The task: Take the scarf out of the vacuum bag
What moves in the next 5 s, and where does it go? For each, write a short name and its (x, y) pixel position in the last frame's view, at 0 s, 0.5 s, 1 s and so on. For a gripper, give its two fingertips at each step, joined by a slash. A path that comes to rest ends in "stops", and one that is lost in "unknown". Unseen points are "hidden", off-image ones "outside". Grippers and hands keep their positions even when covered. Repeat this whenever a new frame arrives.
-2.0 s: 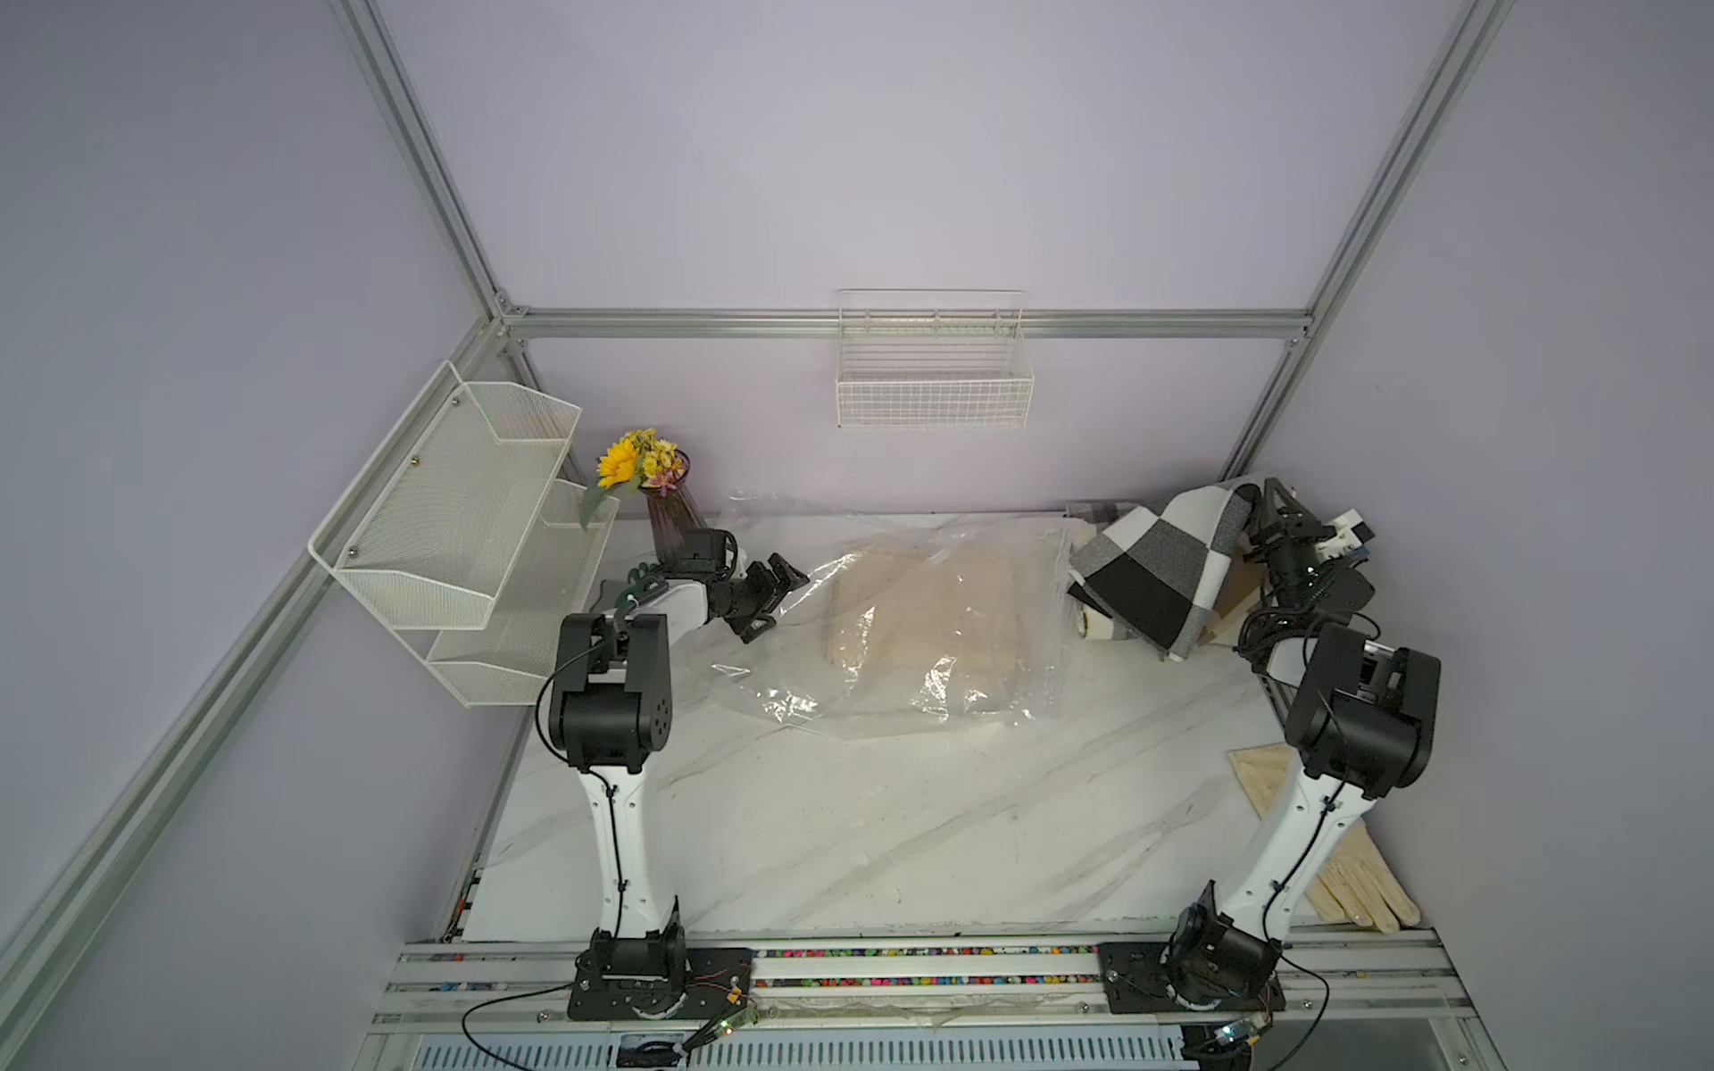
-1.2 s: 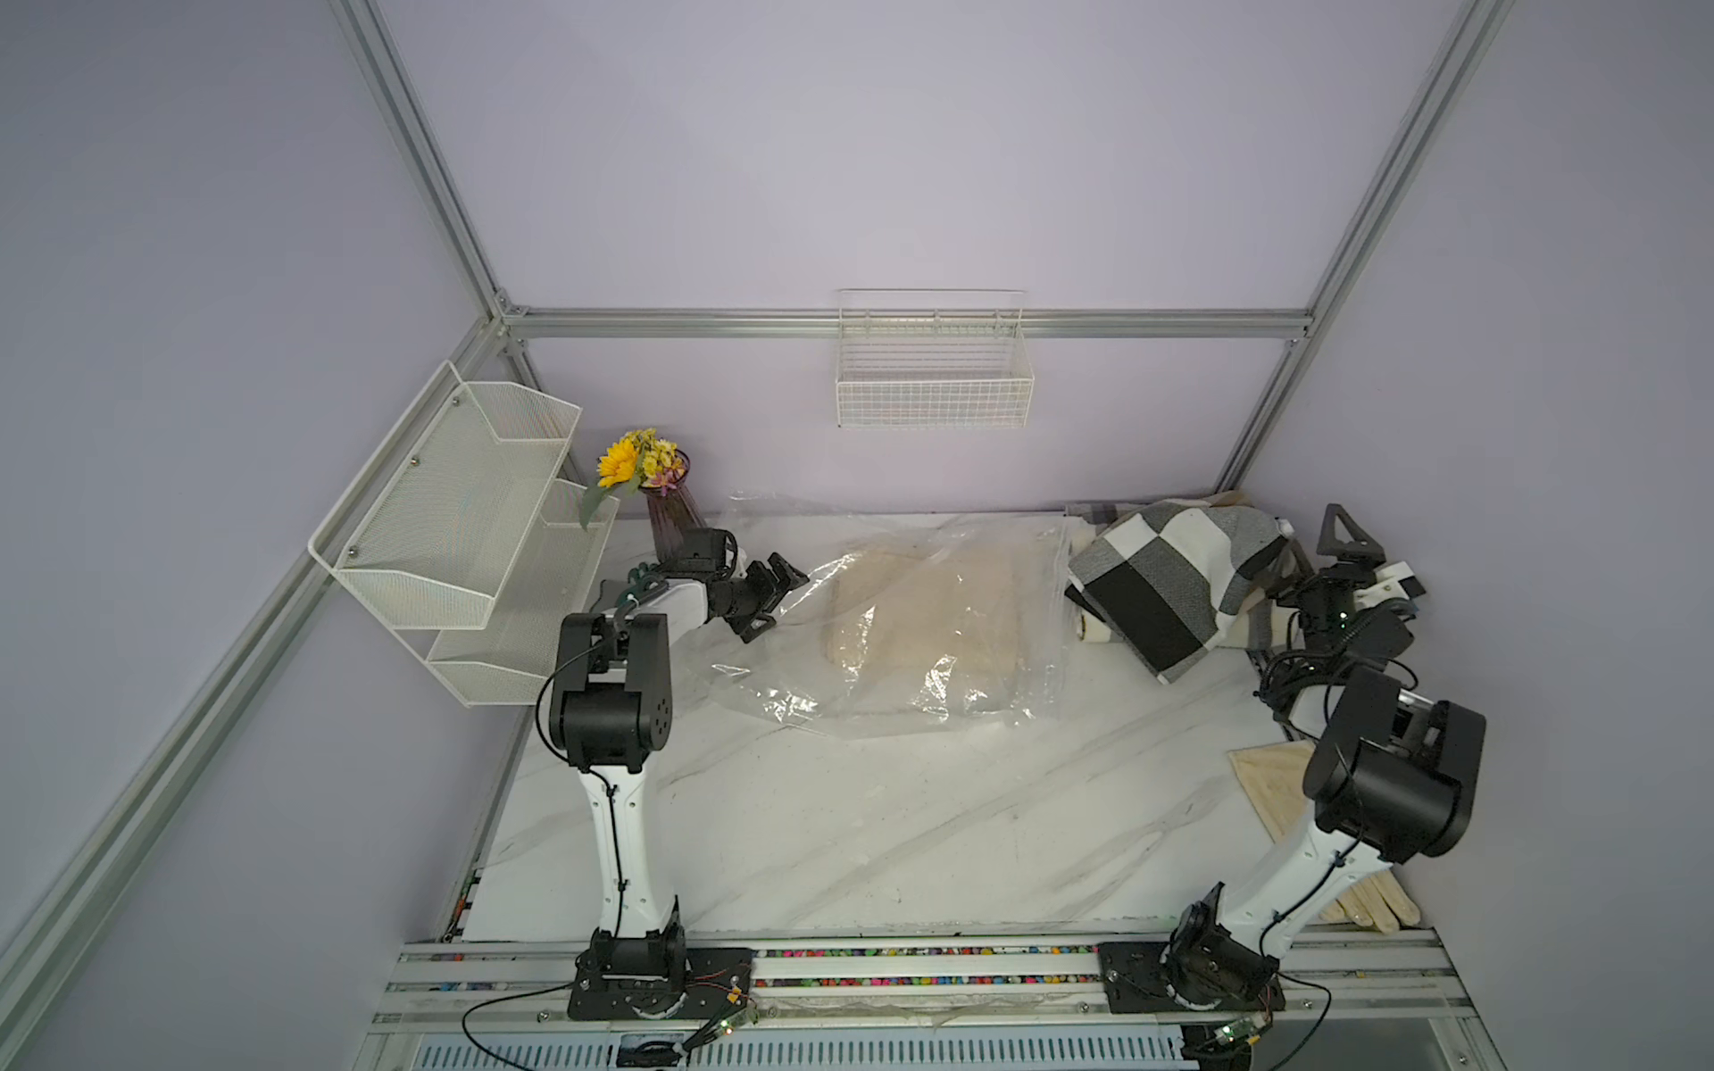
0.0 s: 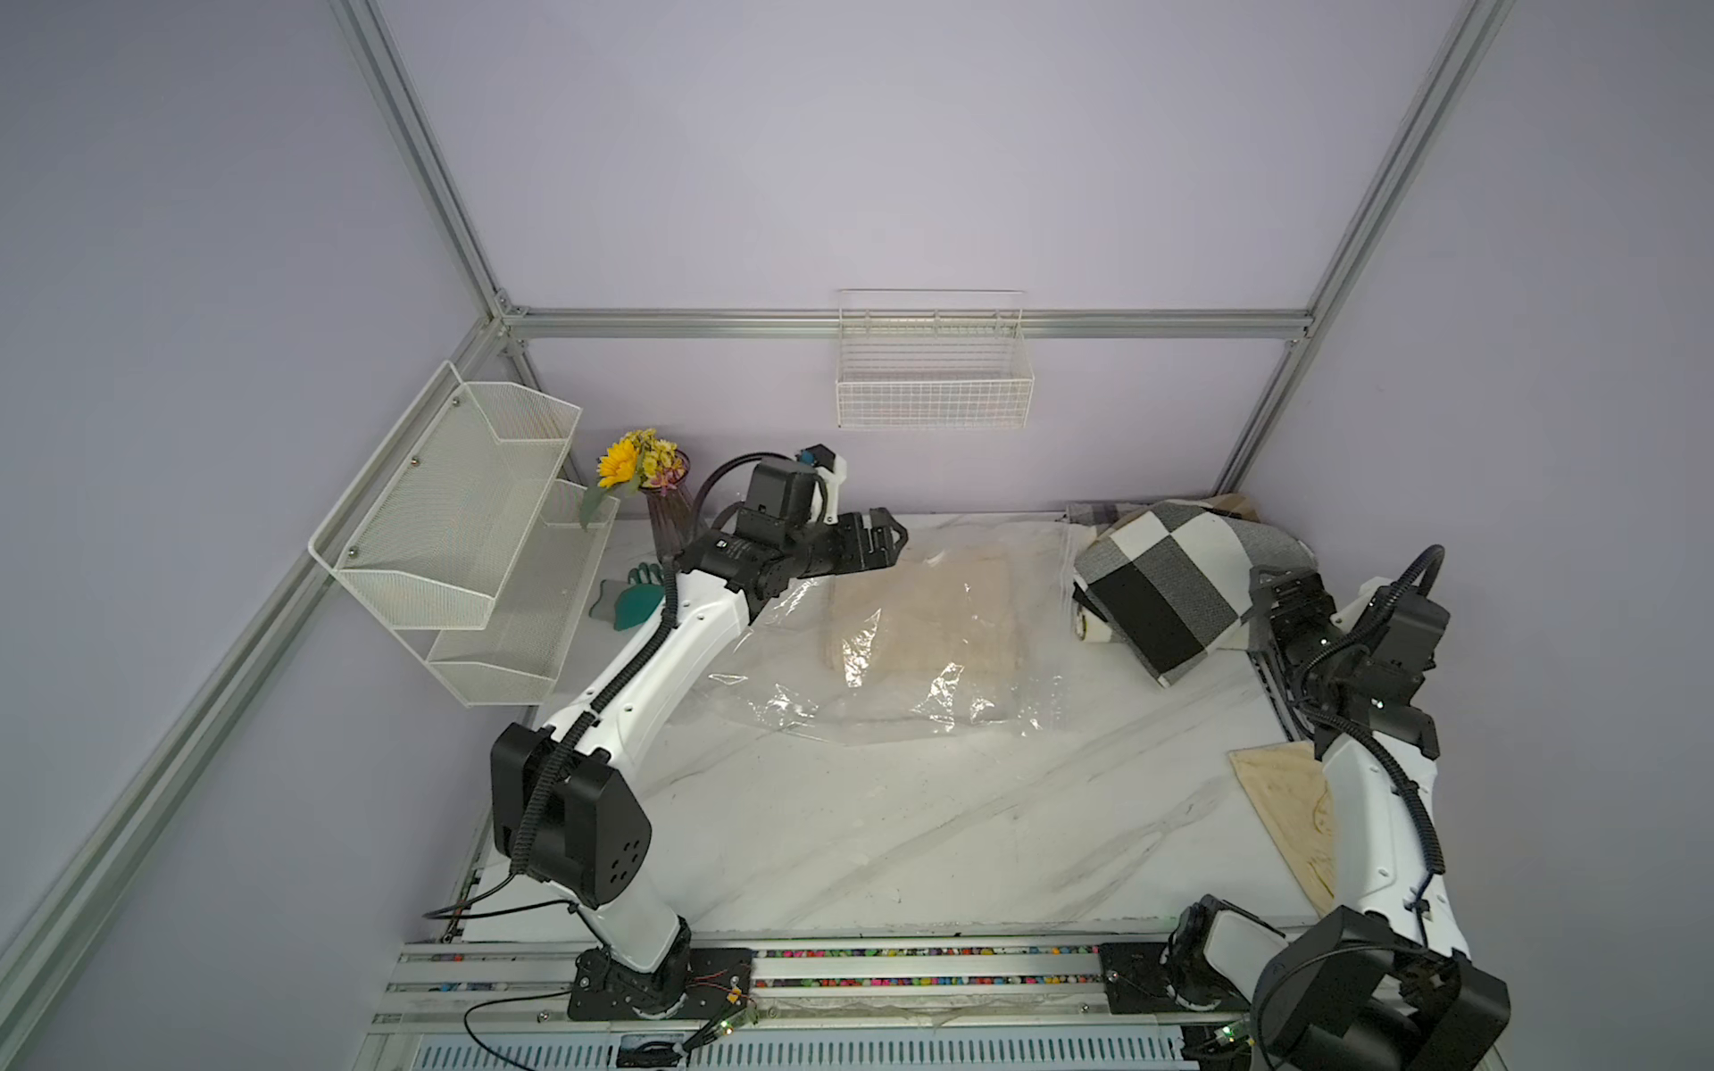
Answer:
robot's left gripper: (847, 546)/(904, 535) (944, 567)/(1012, 576) (1003, 587)/(1070, 616) (1067, 628)/(1117, 682) (1023, 625)/(1058, 676) (968, 632)/(977, 641) (914, 627)/(926, 634) (909, 637)/(923, 644) (964, 604)/(1032, 641) (995, 634)/(1059, 677) (999, 643)/(1061, 689)
robot's right gripper: (1255, 569)/(1274, 627) (1215, 631)/(1245, 692) (1211, 657)/(1232, 723) (1207, 664)/(1228, 730) (1205, 669)/(1226, 735) (1170, 649)/(1196, 705) (1027, 648)/(1058, 680) (1047, 639)/(1077, 672) (1090, 630)/(1113, 664) (1054, 619)/(1068, 638) (1023, 592)/(1036, 608)

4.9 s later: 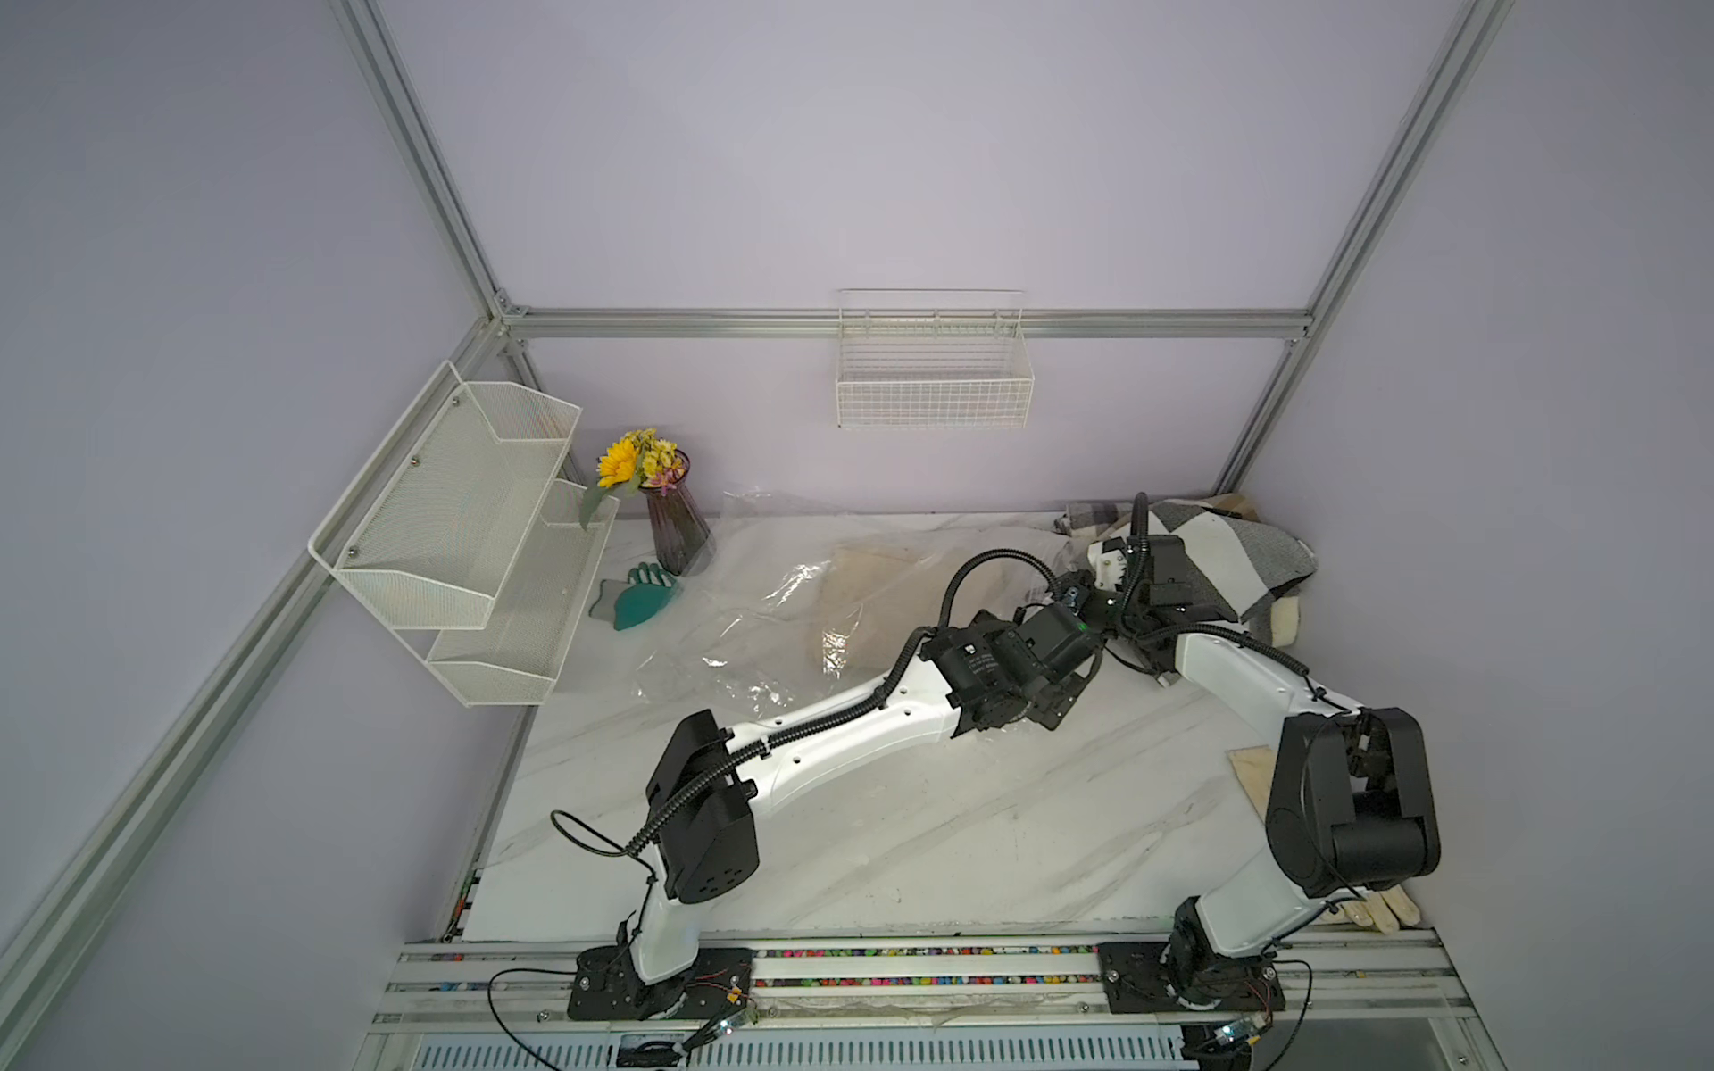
folded beige scarf: (910, 629) (910, 629) (910, 629) (910, 629) (910, 629) (909, 628) (904, 625) (909, 626) (930, 627) (988, 618) (1025, 614)
robot's left gripper: (995, 637)/(1059, 682) (996, 648)/(1055, 692) (976, 657)/(983, 661) (954, 663)/(961, 666) (960, 684)/(968, 686) (968, 684)/(976, 687) (968, 684)/(977, 686) (963, 670)/(972, 672) (936, 628)/(945, 628) (935, 618)/(944, 619) (930, 614)/(939, 614)
robot's right gripper: (1025, 596)/(1038, 612) (1018, 586)/(1030, 602) (1015, 593)/(1029, 613) (1016, 615)/(1039, 644) (993, 635)/(1017, 664) (974, 620)/(996, 647) (968, 633)/(973, 640) (968, 621)/(970, 624) (979, 611)/(981, 614) (1038, 600)/(1041, 602) (1085, 586)/(1089, 588)

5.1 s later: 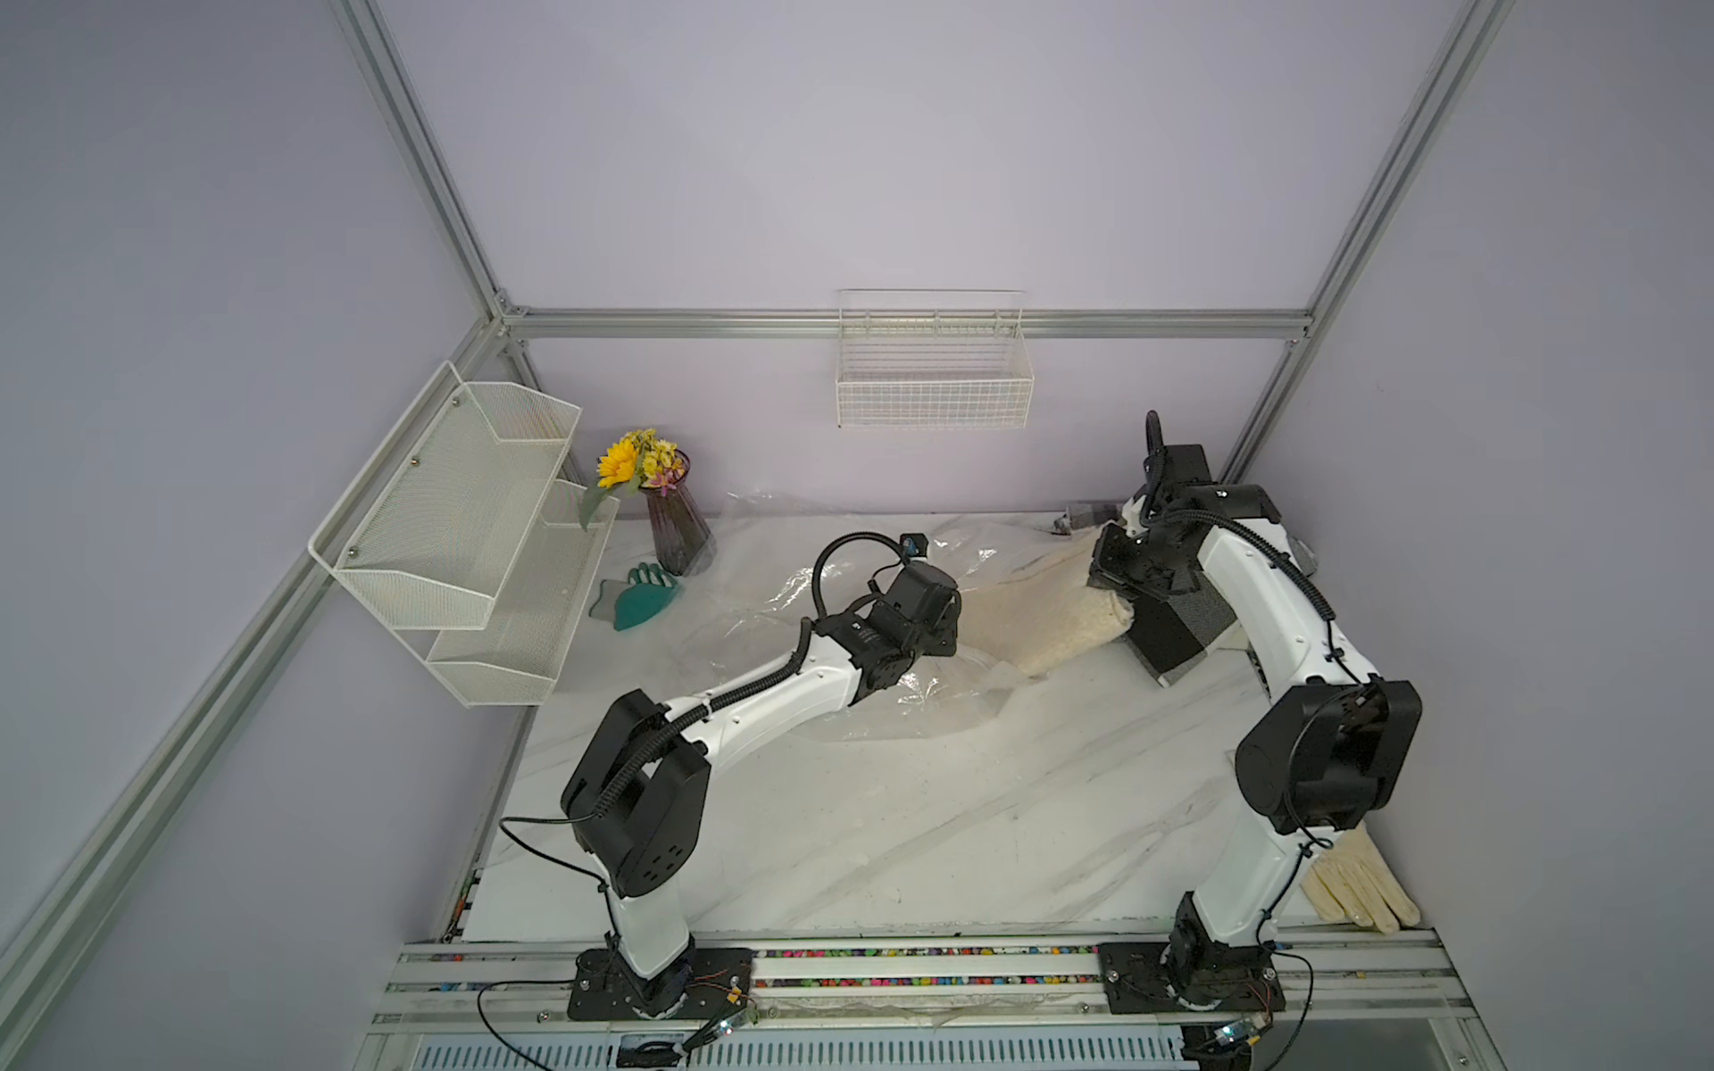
folded beige scarf: (1031, 613) (1066, 597) (1071, 594) (1074, 592) (1077, 588) (1090, 570) (1111, 552) (1140, 546) (1160, 556) (1175, 574) (1181, 581)
robot's left gripper: (927, 612)/(937, 613) (922, 604)/(932, 604) (934, 596)/(987, 600) (1001, 606)/(1064, 620) (943, 645)/(1004, 656) (917, 652)/(973, 655) (898, 654)/(951, 649) (883, 644)/(934, 634) (864, 640)/(913, 626) (855, 645)/(904, 630) (855, 667)/(905, 653)
robot's right gripper: (1090, 582)/(1094, 584) (1119, 544)/(1124, 546) (1128, 543)/(1132, 545) (1126, 535)/(1131, 537) (1126, 535)/(1130, 536) (1136, 519)/(1141, 521) (1166, 504)/(1171, 505) (1210, 507)/(1216, 509) (1252, 515)/(1257, 518) (1240, 493)/(1306, 531) (1165, 532)/(1227, 569)

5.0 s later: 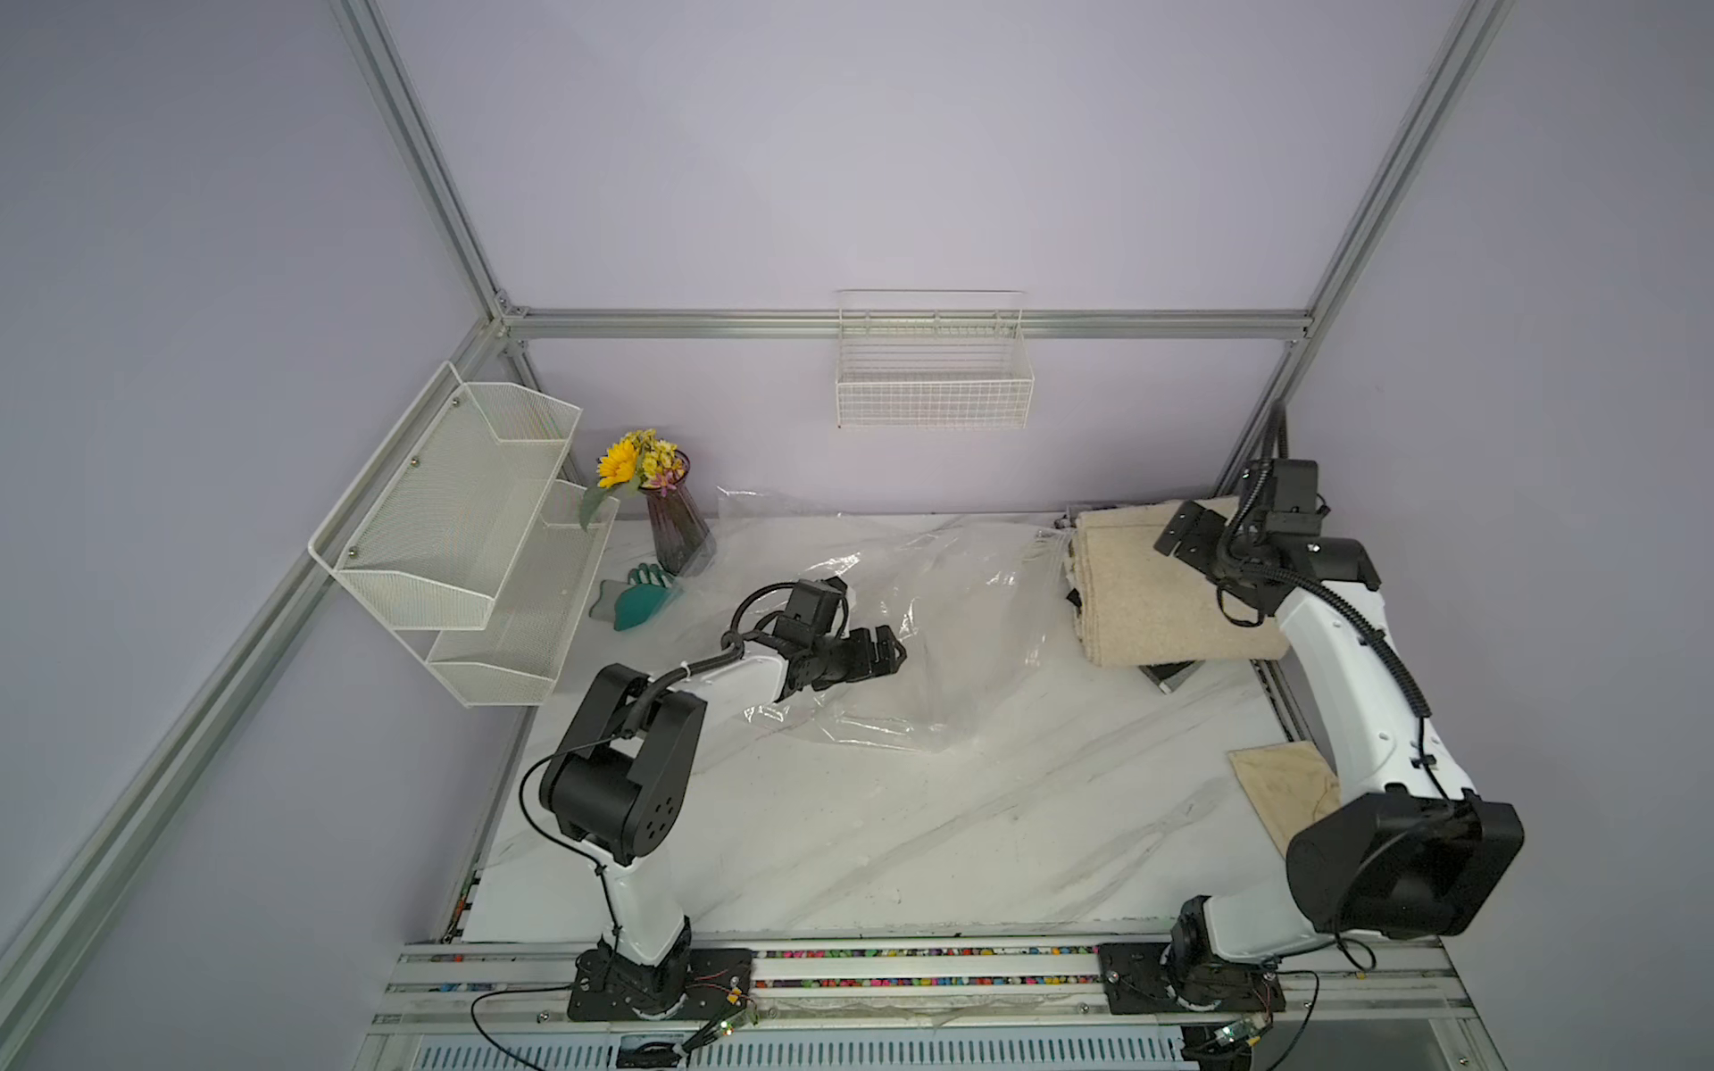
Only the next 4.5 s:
robot's left gripper: (855, 667)/(905, 653) (795, 597)/(848, 577) (760, 656)/(809, 630) (757, 653)/(805, 624) (752, 653)/(798, 622) (735, 645)/(787, 616) (633, 584)/(706, 579) (653, 678)/(720, 674) (660, 653)/(725, 650) (665, 659)/(729, 659)
robot's right gripper: (1165, 532)/(1227, 569) (1005, 613)/(1052, 646) (993, 609)/(1022, 631) (1013, 638)/(1014, 640) (1035, 721)/(1037, 722) (1010, 635)/(1066, 651) (1102, 593)/(1170, 605) (1115, 635)/(1181, 647) (1089, 667)/(1149, 676) (1086, 649)/(1145, 657)

